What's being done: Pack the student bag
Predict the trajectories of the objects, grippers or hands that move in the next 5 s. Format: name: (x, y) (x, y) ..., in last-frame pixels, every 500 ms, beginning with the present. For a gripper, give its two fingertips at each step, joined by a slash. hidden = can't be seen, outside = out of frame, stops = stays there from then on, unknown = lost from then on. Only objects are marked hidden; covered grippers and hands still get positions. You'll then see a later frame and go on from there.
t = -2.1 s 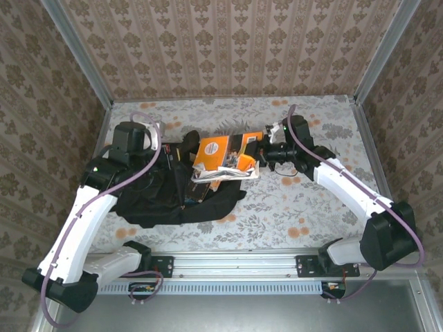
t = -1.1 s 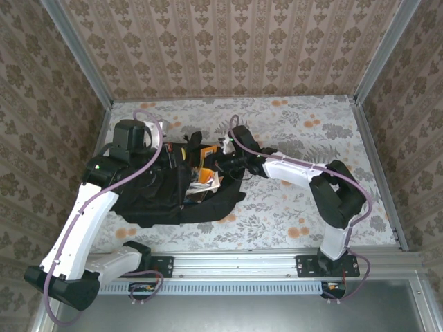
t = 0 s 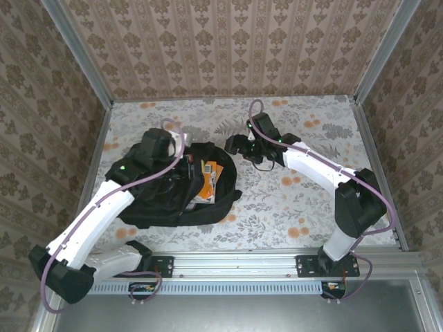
black backpack: (177, 185) (178, 185) (179, 184) (187, 179) (196, 174) stops
robot's left gripper: (202, 166)/(203, 166) (193, 172)/(208, 173) (146, 213)/(165, 201) (146, 229)/(163, 214) (157, 213)/(175, 200) (162, 202)/(177, 191) (144, 198)/(160, 184) (143, 199)/(158, 184) (146, 199)/(160, 184) (147, 199)/(160, 184) (153, 200)/(167, 186)
robot's right gripper: (227, 148)/(243, 154) (232, 148)/(248, 154) (221, 153)/(238, 155) (226, 158)/(232, 158) (249, 157)/(250, 157) (238, 151)/(248, 151) (203, 210)/(207, 196) (184, 223)/(181, 209) (177, 208)/(176, 202) (183, 203)/(183, 202) (196, 193)/(197, 193)

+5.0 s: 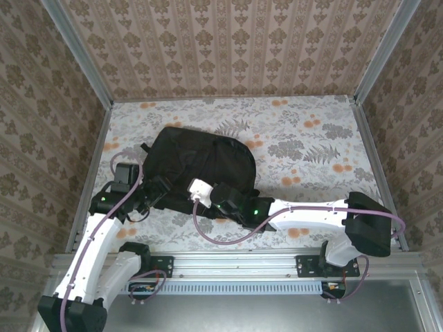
black backpack: (198, 173) (198, 173) (198, 173) (198, 173) (198, 173) (198, 173) (199, 173) (199, 173) (199, 173) (201, 171) (206, 166)
robot's left gripper: (153, 200)/(167, 186) (150, 200)/(164, 185) (150, 200)/(164, 185) (151, 198)/(164, 183) (151, 199)/(165, 184) (155, 200)/(167, 188) (160, 198)/(167, 190) (162, 193)/(162, 192) (161, 192)/(162, 192) (163, 188)/(163, 188) (168, 166)/(171, 165)
robot's right gripper: (196, 193)/(197, 193) (189, 213)/(190, 202) (180, 212)/(180, 202) (180, 203)/(180, 203) (187, 194)/(187, 194) (196, 198)/(196, 198) (199, 200)/(199, 199) (205, 202)/(205, 202) (214, 198)/(215, 197) (223, 200)/(223, 200) (201, 206)/(202, 205)

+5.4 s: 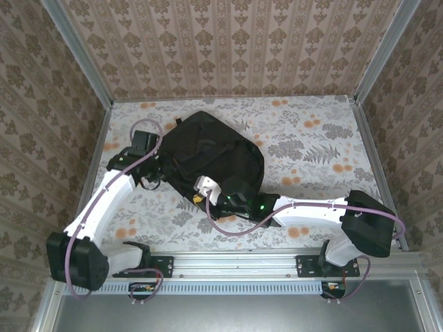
robot's left gripper: (168, 170)/(174, 167) (182, 186)/(186, 183) (181, 192)/(186, 188) (182, 196)/(186, 191) (182, 192)/(187, 187) (185, 190)/(185, 190) (180, 188)/(180, 188) (179, 188)/(179, 188) (177, 188)/(177, 188) (170, 182)/(175, 179) (166, 198)/(174, 191)
robot's right gripper: (195, 199)/(195, 199) (196, 199)/(197, 199) (197, 197)/(197, 197) (197, 197)/(197, 197) (196, 198)/(196, 197) (197, 198)/(197, 198) (204, 203)/(204, 203) (213, 203)/(213, 203) (221, 199)/(221, 199) (212, 203)/(212, 203) (188, 200)/(189, 199)

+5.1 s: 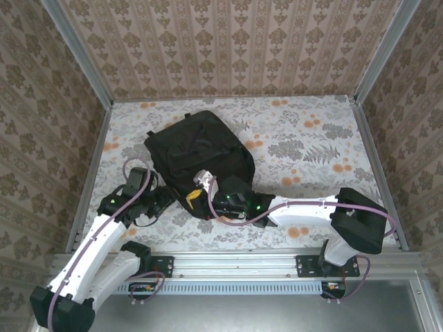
robot's left gripper: (168, 204)/(176, 197) (178, 198)/(184, 191) (182, 198)/(185, 195) (176, 196)/(176, 196) (174, 197)/(174, 197) (173, 197)/(173, 197) (169, 197)/(177, 191) (170, 203)/(179, 197) (167, 201)/(176, 195) (167, 204)/(176, 197) (168, 206)/(177, 200)
robot's right gripper: (188, 199)/(188, 198) (188, 199)/(188, 199) (189, 200)/(190, 199) (201, 207)/(201, 207) (212, 204)/(212, 204) (218, 202)/(219, 201) (215, 202)/(216, 199) (207, 199)/(216, 191) (206, 211)/(214, 206) (203, 211)/(209, 209) (198, 211)/(204, 208)

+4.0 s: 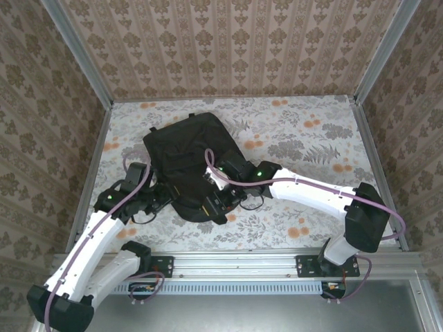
robot's left gripper: (167, 201)/(175, 195) (167, 204)/(176, 197) (168, 206)/(177, 200) (168, 207)/(177, 200) (168, 215)/(177, 207) (170, 214)/(178, 206) (178, 209)/(180, 207) (174, 207)/(174, 207) (172, 207)/(172, 207) (167, 208)/(167, 208) (168, 192)/(168, 192)
robot's right gripper: (206, 211)/(214, 206) (203, 211)/(209, 209) (198, 211)/(204, 208) (200, 212)/(200, 212) (190, 209)/(190, 209) (188, 210)/(188, 210) (189, 212)/(189, 212) (194, 211)/(194, 211) (201, 210)/(201, 210) (205, 207)/(205, 207) (189, 207)/(189, 207)

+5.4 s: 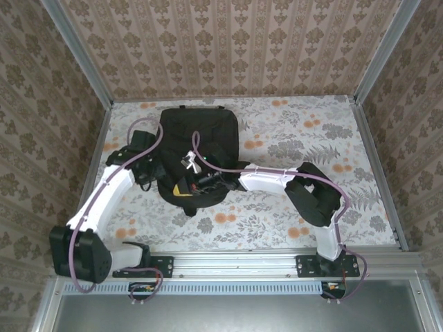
robot's left gripper: (151, 176)/(160, 172) (161, 193)/(168, 186) (165, 190)/(169, 185) (164, 190)/(164, 189) (163, 190)/(163, 190) (162, 189)/(162, 189) (161, 189)/(161, 189) (162, 189)/(162, 189) (161, 190)/(161, 190) (161, 184)/(161, 184) (171, 183)/(171, 182)
robot's right gripper: (175, 193)/(175, 193) (174, 189)/(174, 189) (176, 189)/(176, 189) (182, 193)/(182, 193) (192, 195)/(192, 195) (190, 188)/(190, 188) (192, 188)/(192, 188) (197, 189)/(197, 189) (205, 190)/(205, 190) (215, 193)/(215, 193) (211, 207)/(211, 207)

